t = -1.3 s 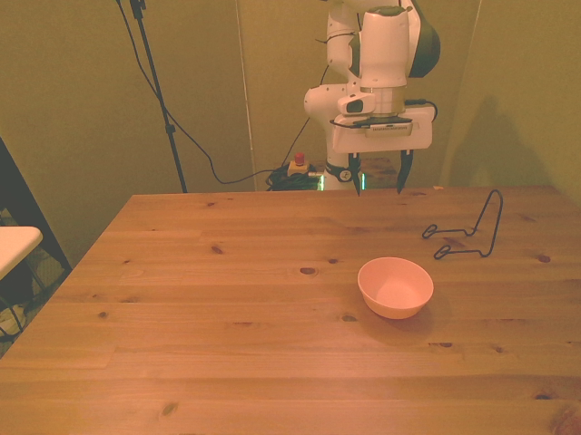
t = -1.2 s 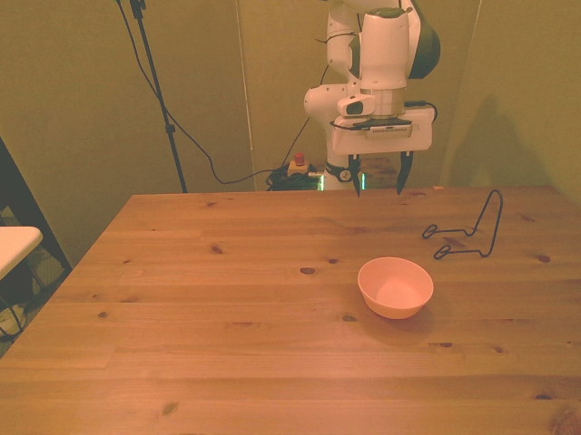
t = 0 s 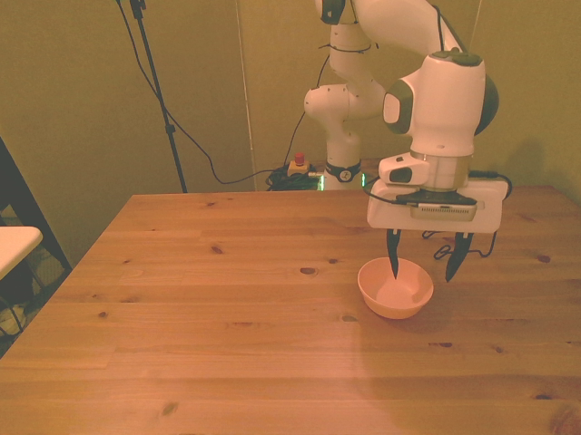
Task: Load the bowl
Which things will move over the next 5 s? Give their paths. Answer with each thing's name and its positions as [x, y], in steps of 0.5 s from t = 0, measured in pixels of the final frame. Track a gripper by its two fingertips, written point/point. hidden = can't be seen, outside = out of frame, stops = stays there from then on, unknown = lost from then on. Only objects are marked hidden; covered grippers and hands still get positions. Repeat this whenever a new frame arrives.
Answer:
pink bowl: [395, 287] [395, 287] [395, 287] [395, 287] [409, 272] [434, 208] [444, 206] [454, 204] [461, 205] [468, 210] [473, 218]
robot gripper: [396, 279]/[448, 282] [401, 294]/[450, 298] [411, 300]/[441, 302] [424, 300]/[433, 301] [440, 270]/[446, 271] [461, 198]/[468, 198] [467, 192]/[474, 192] [474, 187]/[481, 186] [478, 185]/[485, 184] [483, 191]/[491, 189] [489, 198]/[496, 196]

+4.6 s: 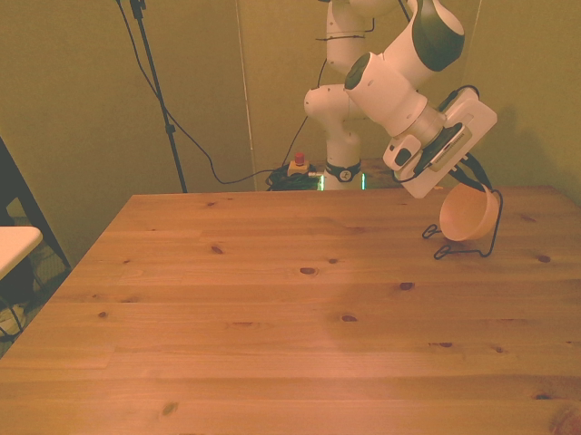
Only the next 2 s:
robot gripper: [485, 192]/[492, 190] [490, 199]/[497, 198] [482, 200]/[494, 192] [473, 201]/[490, 186] [468, 202]/[488, 183]

